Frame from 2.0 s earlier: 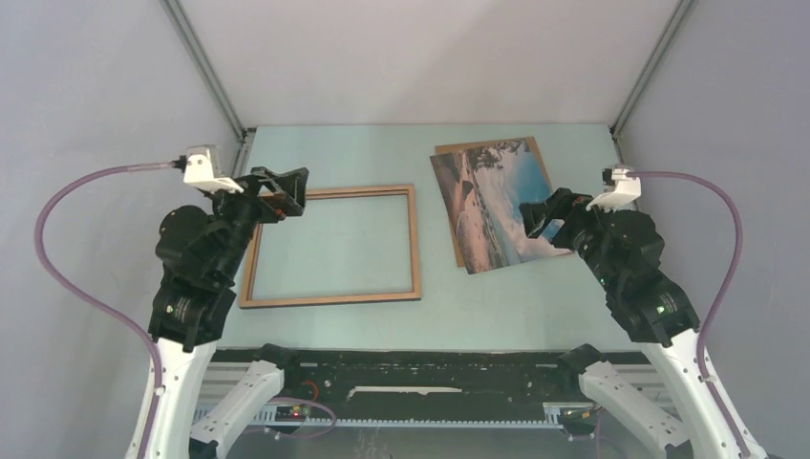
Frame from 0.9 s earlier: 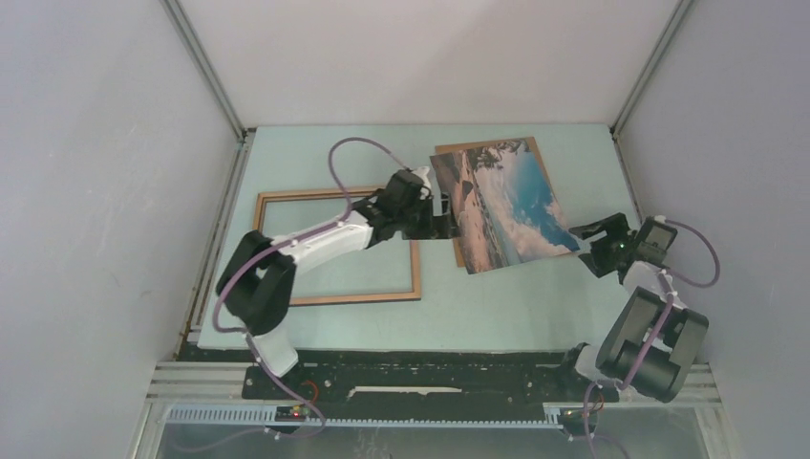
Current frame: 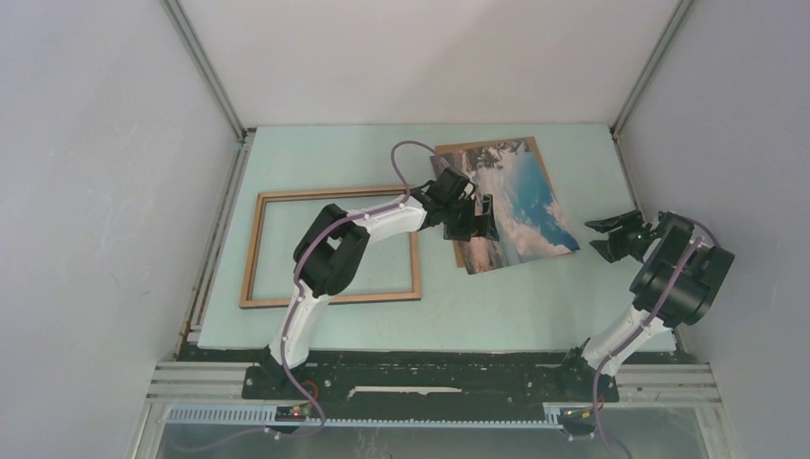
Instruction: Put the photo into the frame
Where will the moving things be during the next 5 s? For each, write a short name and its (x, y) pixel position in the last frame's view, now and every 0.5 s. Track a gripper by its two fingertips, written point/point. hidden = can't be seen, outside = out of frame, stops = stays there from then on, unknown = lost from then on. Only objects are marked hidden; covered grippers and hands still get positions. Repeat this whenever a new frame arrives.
clear plastic sheet: (513, 208) (513, 208) (513, 207) (527, 188) (472, 182) (384, 200) (355, 221) (341, 234) (345, 236) (348, 239) (355, 241)
robot's left gripper: (470, 240)/(498, 239) (469, 238)/(497, 237) (468, 238)/(496, 237) (441, 205)/(472, 208) (318, 176)/(355, 171) (271, 180)/(308, 172) (302, 195)/(340, 189) (282, 200)/(312, 180) (253, 238)/(275, 212) (237, 237)/(264, 216) (258, 240)/(281, 219)
robot's right gripper: (589, 224)/(592, 240) (585, 219)/(586, 230) (576, 213)/(576, 213) (594, 181)/(594, 181) (510, 132)/(510, 132) (432, 147)/(432, 147) (404, 192)/(404, 192) (416, 199)/(418, 203) (418, 220)/(423, 226) (429, 203)/(429, 203) (433, 226)/(439, 232)

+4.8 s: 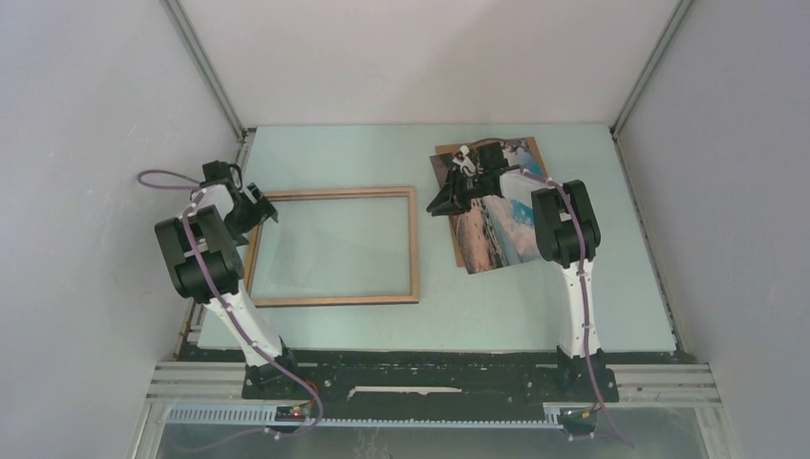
wooden picture frame: (332, 246) (355, 245) (369, 243) (374, 241) (377, 240) (379, 240) stops
beach photo: (500, 204) (500, 204) (503, 203) (507, 203) (510, 202) stops
brown backing board: (499, 200) (499, 200) (502, 200) (507, 199) (510, 198) (511, 198) stops
clear plastic sheet: (348, 241) (362, 241) (371, 239) (374, 238) (377, 238) (379, 238) stops
robot's left gripper: (252, 241)/(276, 221) (273, 245)/(294, 223) (286, 244)/(308, 223) (288, 243)/(310, 222) (295, 238)/(316, 218) (296, 236)/(317, 216) stops
robot's right gripper: (429, 210)/(432, 213) (441, 224)/(445, 229) (448, 220)/(448, 220) (444, 214)/(444, 214) (438, 217)/(441, 222) (434, 219)/(434, 219) (434, 213)/(434, 213) (433, 209)/(433, 209) (431, 215)/(433, 221) (427, 227)/(427, 227) (428, 218)/(428, 218)

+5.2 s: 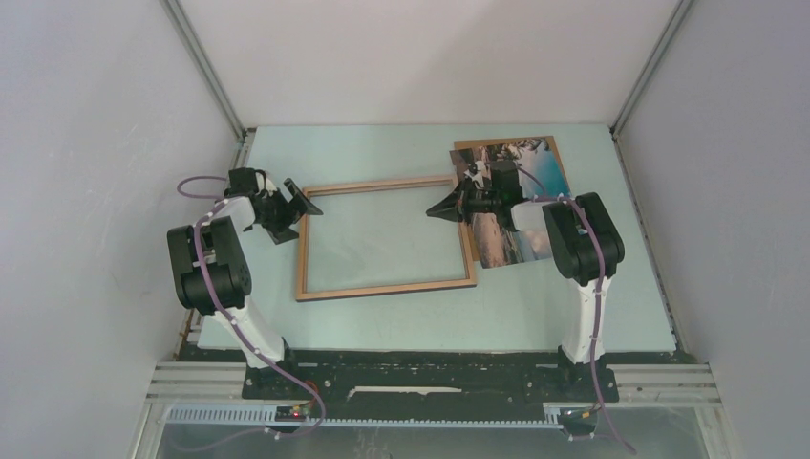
robot's left gripper: (302, 233)/(322, 213) (302, 233)/(322, 213) (302, 233)/(322, 213) (302, 233)/(322, 213) (302, 233)/(322, 213) (302, 233)/(322, 213) (302, 233)/(322, 212) (297, 224)/(318, 204) (294, 222)/(316, 202) (297, 221)/(320, 202) (336, 208)/(361, 196)
robot's right gripper: (428, 212)/(428, 212) (430, 205)/(430, 205) (430, 209)/(430, 209) (430, 217)/(430, 217) (428, 217)/(428, 217) (427, 215)/(427, 215) (424, 216)/(434, 227) (422, 213)/(447, 221) (444, 218)/(474, 218) (466, 226)/(492, 233) (562, 223)/(570, 248)

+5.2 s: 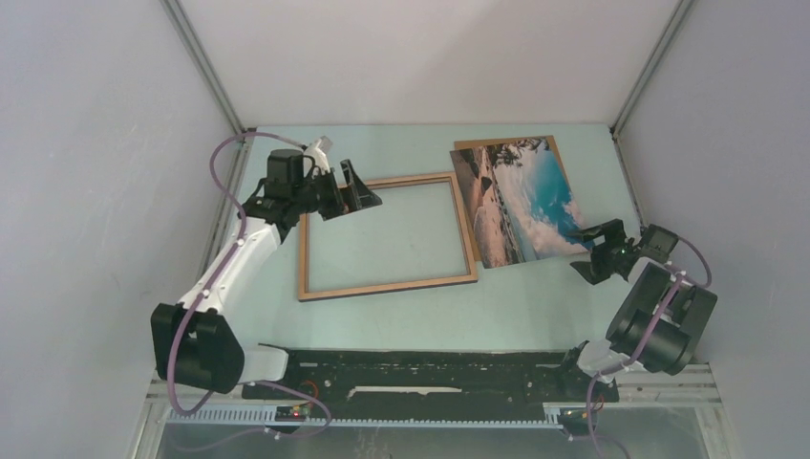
beach photo: (518, 200) (518, 200) (517, 200) (517, 198) (516, 195) (517, 187) (520, 183) (534, 188) (538, 191) (521, 195) (523, 196)
robot's left gripper: (354, 208)/(379, 200) (358, 209)/(383, 202) (357, 208)/(382, 201) (356, 208)/(382, 201) (356, 208)/(382, 201) (356, 208)/(382, 201) (356, 207)/(381, 201) (356, 212)/(384, 207) (362, 210)/(390, 210) (417, 209)/(452, 234) (464, 207)/(498, 237)
robot's right gripper: (566, 234)/(571, 260) (554, 238)/(558, 263) (544, 237)/(546, 260) (542, 233)/(542, 253) (542, 219)/(541, 236) (546, 216)/(546, 227) (548, 209)/(548, 209) (563, 201)/(563, 201) (553, 177)/(553, 177) (520, 190)/(520, 190) (523, 193)/(523, 193)

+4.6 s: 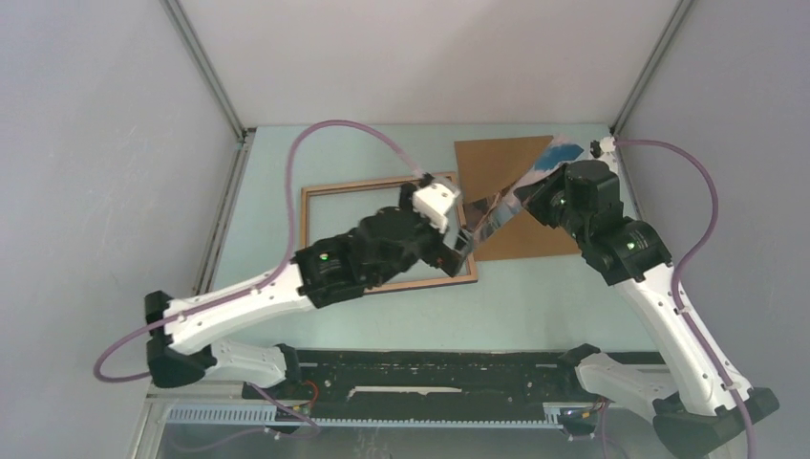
beach photo: (519, 197) (525, 195) (525, 197) (519, 203) (469, 194) (421, 213) (392, 234) stops
robot's left gripper: (438, 211)/(474, 240) (469, 204)/(501, 234) (478, 208)/(495, 226) (485, 220)/(485, 220) (421, 172)/(421, 172) (353, 222)/(353, 222) (325, 236)/(325, 236) (318, 234)/(318, 234) (320, 238)/(320, 238) (322, 241)/(322, 241) (325, 243)/(325, 243)
robot's right gripper: (518, 191)/(518, 191) (528, 192)/(528, 192) (529, 195)/(529, 195) (526, 187)/(544, 201) (597, 155)/(633, 172) (546, 180)/(578, 192) (494, 217)/(520, 227) (470, 222)/(492, 232) stops

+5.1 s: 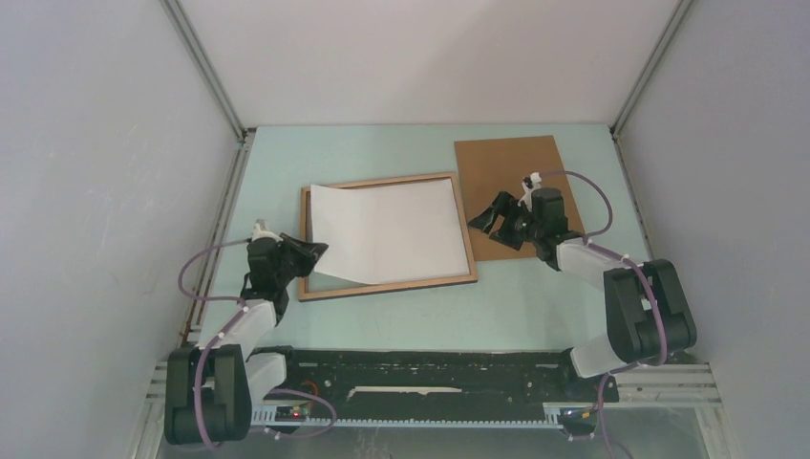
robot's left gripper: (325, 245)/(325, 245) (307, 265)/(325, 245) (298, 260)/(323, 240) (321, 283)/(346, 262) (317, 276)/(342, 255) (320, 250)/(346, 232) (400, 251)/(431, 246) (473, 234)/(505, 234) stops
robot's right gripper: (470, 224)/(489, 234) (470, 225)/(488, 235) (470, 226)/(487, 236) (469, 226)/(486, 236) (469, 226)/(486, 236) (467, 227)/(484, 236) (517, 229)/(531, 244) (557, 235)/(567, 254) (567, 237)/(575, 259) (581, 217)/(590, 240) (592, 222)/(603, 245)

